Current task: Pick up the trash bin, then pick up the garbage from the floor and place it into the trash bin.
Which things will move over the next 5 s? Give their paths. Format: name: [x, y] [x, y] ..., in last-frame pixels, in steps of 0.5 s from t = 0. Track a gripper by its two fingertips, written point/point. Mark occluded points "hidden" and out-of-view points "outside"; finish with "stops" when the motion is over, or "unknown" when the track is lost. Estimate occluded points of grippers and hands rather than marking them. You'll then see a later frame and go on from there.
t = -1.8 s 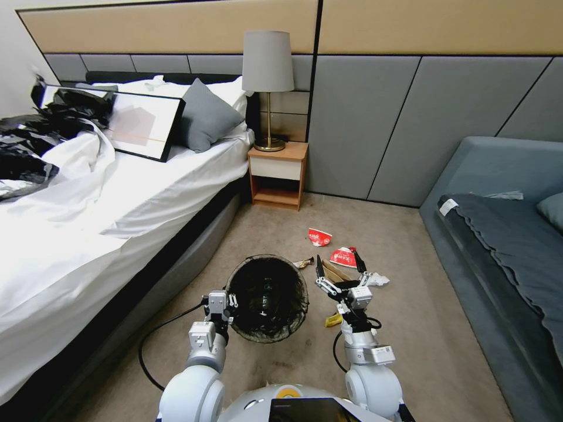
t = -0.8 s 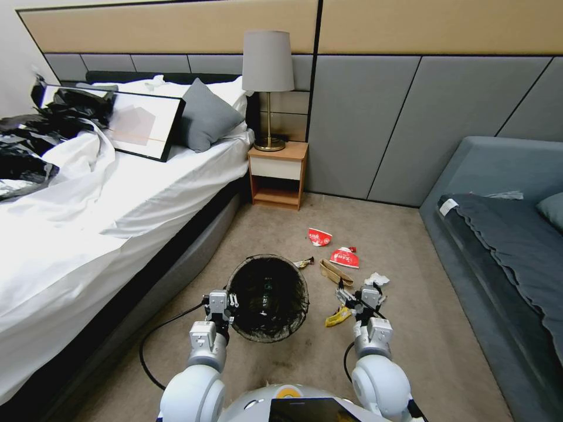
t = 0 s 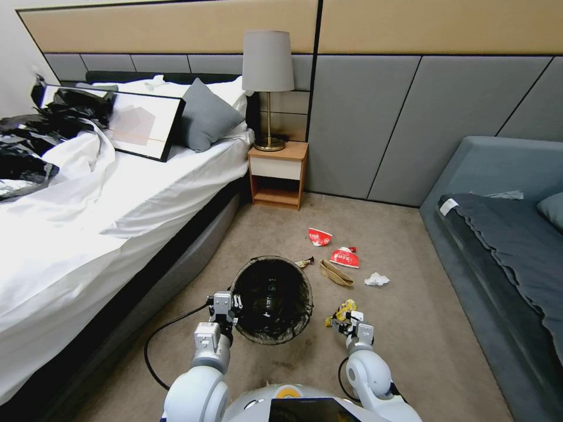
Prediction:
yellow snack wrapper: [340, 314] [340, 314] [341, 314] [341, 314] [341, 315] [340, 312] [339, 292] [316, 260] [300, 259] [288, 278] [277, 295]
robot's right gripper: [360, 321]/[334, 315] [353, 318]/[329, 311] [352, 319]/[330, 313] [351, 321]/[335, 316] [342, 318]/[340, 317] [342, 317]/[342, 317] [347, 287]/[346, 287] [320, 246]/[320, 247] [281, 288]/[281, 288] [278, 297]/[278, 297] [283, 296]/[279, 299]

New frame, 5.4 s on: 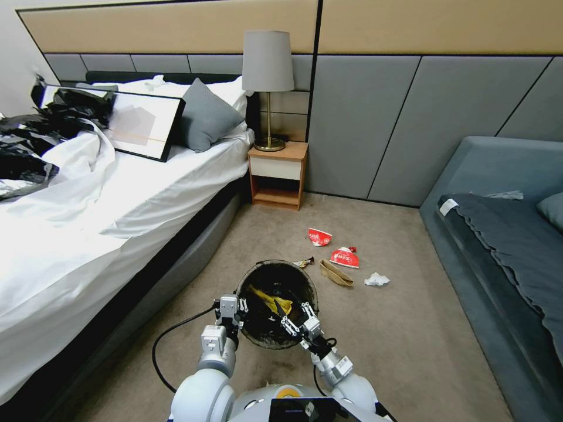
crumpled brown paper: [336, 274] [336, 274] [336, 274] [336, 274] [336, 275] [339, 283] [343, 299] [347, 310] stops
crumpled white tissue: [376, 280] [376, 280] [376, 280] [376, 280] [377, 281] [381, 288] [389, 305] [394, 316] stops
robot's right gripper: [289, 293]/[273, 304] [299, 279]/[270, 297] [362, 247]/[322, 255] [379, 264]/[341, 265] [379, 263]/[342, 264] [380, 262]/[343, 263] [381, 262]/[344, 262] [381, 261]/[344, 261] [377, 258]/[342, 262] [357, 279]/[332, 291] [352, 298]/[334, 315]

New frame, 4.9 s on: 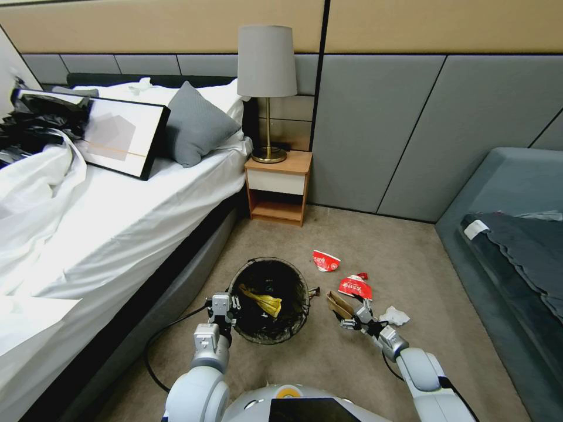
crumpled brown paper: [347, 310] [347, 310] [345, 312] [343, 313] [344, 311] [342, 299] [314, 271] [286, 262] [271, 281] [274, 289] [272, 303]
robot's left gripper: [235, 286]/[236, 286] [236, 287]/[236, 287] [235, 288]/[236, 288] [236, 288]/[237, 288] [237, 288]/[238, 288] [237, 287]/[238, 287] [238, 288]/[239, 288] [243, 289]/[243, 289] stops
robot's right gripper: [351, 296]/[333, 313] [354, 306]/[338, 321] [355, 306]/[337, 317] [346, 313]/[338, 318] [345, 317]/[345, 317] [341, 306]/[341, 306] [319, 258]/[319, 258] [277, 284]/[277, 285] [272, 295]/[272, 295] [275, 298]/[270, 303] [283, 295]/[265, 313]

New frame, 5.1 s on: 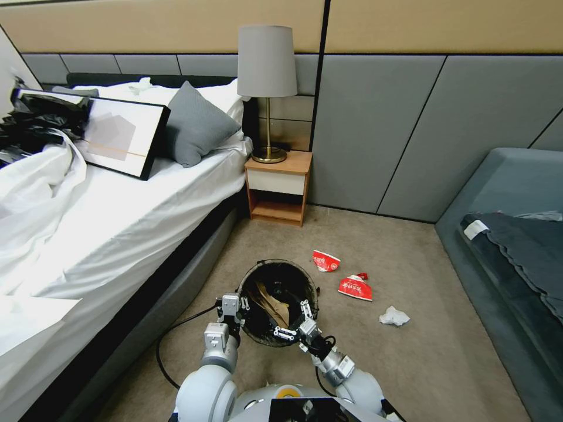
black trash bin: [277, 302] [275, 304] [267, 300] stops
crumpled brown paper: [272, 306] [268, 308] [260, 303] stops
robot's left gripper: [244, 287]/[245, 287] [243, 288]/[244, 288] [232, 285]/[233, 285] stops
robot's right gripper: [286, 291]/[264, 312] [325, 253]/[290, 268] [378, 247]/[338, 253] [385, 261]/[347, 263] [409, 242]/[370, 241] [417, 279]/[387, 272] [420, 313]/[393, 305] [413, 317]/[387, 309] [403, 321]/[381, 312] [401, 329]/[387, 323] [395, 325]/[391, 324]

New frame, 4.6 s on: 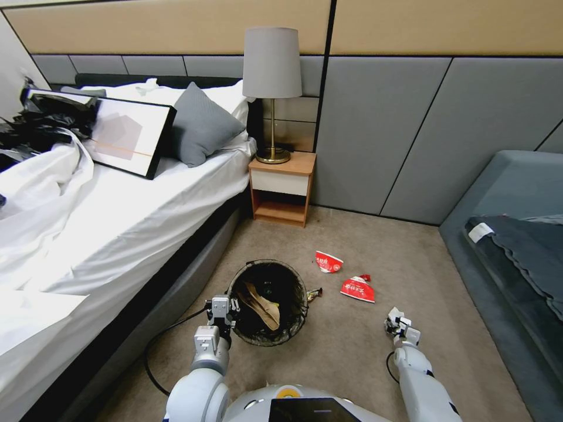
black trash bin: [267, 302] [267, 302] [269, 303] [271, 306] [274, 307] [277, 308] [278, 308] [277, 308] [278, 308] [276, 307] [273, 305]
crumpled white tissue: [396, 318] [395, 318] [393, 313] [354, 258] [317, 265] [282, 287] [271, 299] [279, 307] [283, 312] [281, 312] [278, 311]
robot's left gripper: [234, 288]/[234, 288] [233, 288]/[234, 288] [235, 288]/[236, 288] [238, 290]/[239, 290] [240, 292]/[241, 292] [243, 292]/[243, 292] [244, 291]/[245, 291] [244, 291]/[245, 291] [245, 291]/[246, 291] [245, 290]/[245, 290] [240, 289]/[241, 290]
robot's right gripper: [400, 329]/[388, 324] [394, 324]/[392, 324] [392, 316]/[392, 316] [359, 256]/[359, 256] [282, 287]/[282, 287] [267, 308]/[267, 308] [276, 300]/[271, 305] [286, 294]/[268, 312] [291, 293]/[268, 316] [296, 290]/[272, 311] [334, 252]/[299, 267]

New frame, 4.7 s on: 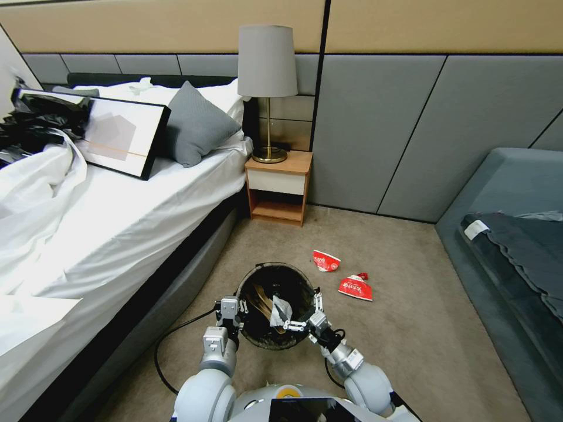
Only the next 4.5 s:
black trash bin: [275, 306] [271, 304] [267, 302] [262, 300] [265, 301] [266, 302] [267, 304] [268, 307] stops
crumpled brown paper: [266, 309] [262, 307] [258, 305] [254, 303] [256, 305] [257, 306] [258, 309] stops
crumpled white tissue: [281, 312] [277, 310] [273, 308] [269, 306] [270, 307] [271, 309] [272, 311] stops
robot's left gripper: [243, 290]/[243, 290] [237, 289]/[238, 289] [230, 286]/[231, 286] [229, 286]/[230, 286] [232, 287]/[233, 287] [233, 288]/[233, 288] [235, 290]/[236, 290] stops
robot's right gripper: [299, 285]/[274, 306] [363, 249]/[325, 258] [375, 264]/[338, 268] [377, 249]/[342, 251] [377, 246]/[349, 244] [367, 247]/[342, 246] [357, 258]/[335, 257] [363, 267]/[342, 266] [365, 269]/[344, 268] [366, 279]/[346, 278]

